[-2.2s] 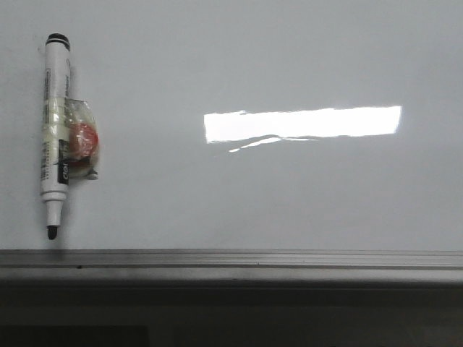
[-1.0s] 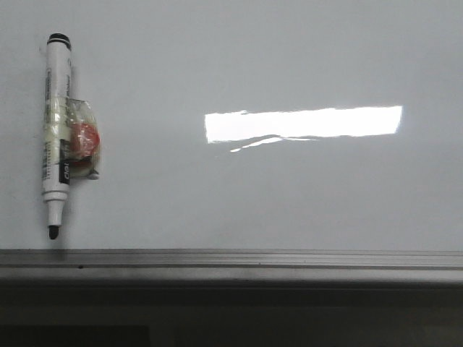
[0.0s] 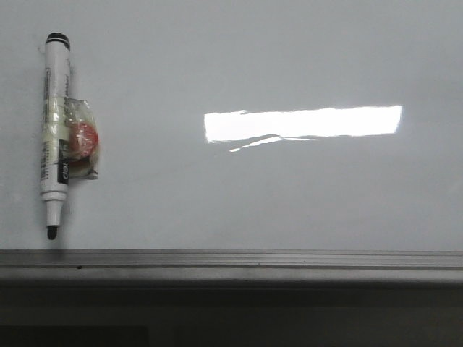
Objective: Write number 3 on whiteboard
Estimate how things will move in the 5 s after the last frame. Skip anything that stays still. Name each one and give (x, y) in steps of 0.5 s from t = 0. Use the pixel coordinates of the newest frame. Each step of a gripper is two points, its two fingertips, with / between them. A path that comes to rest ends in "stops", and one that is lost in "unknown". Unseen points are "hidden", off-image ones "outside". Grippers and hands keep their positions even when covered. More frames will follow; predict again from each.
white marker with taped red magnet: (64, 133) (64, 133) (64, 133) (69, 131) (82, 125) (95, 120) (143, 110) (143, 136) (142, 147) (145, 71) (178, 0)
left black gripper: outside outside outside (37, 123)/(15, 198) (53, 150)/(51, 197) (69, 177)/(88, 195) (100, 158)/(120, 195) (105, 173)/(123, 211) (107, 181)/(122, 220) (56, 119)/(70, 193) (2, 103)/(0, 187)
right black gripper: outside outside outside outside outside outside (352, 76)/(398, 36) (156, 88)/(195, 71) (123, 112)/(163, 112) (109, 74)/(148, 77) outside

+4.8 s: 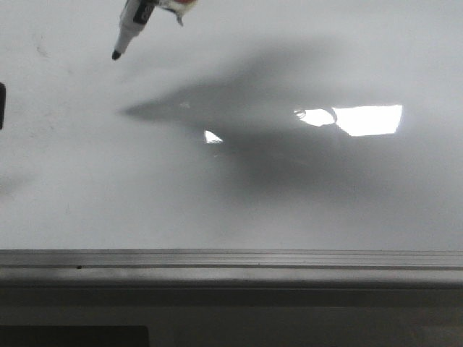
white marker with taped red magnet: (168, 0) (194, 0) (200, 68) (152, 127) (85, 75) (55, 65) (48, 73) (37, 108) (40, 123) (45, 127) (45, 127)
left black gripper: (4, 106)/(0, 188) (1, 100)/(0, 184) (1, 100)/(0, 184) (1, 100)/(0, 184) (28, 82)/(59, 137) (47, 103)/(76, 139) (46, 122)/(71, 141) (44, 160)/(65, 162) (32, 159)/(57, 147) outside outside
right black gripper: outside outside (184, 32)/(221, 33) (125, 95)/(165, 94) (58, 30)/(111, 30) (15, 18)/(98, 20) (0, 6)/(118, 13) outside outside outside outside

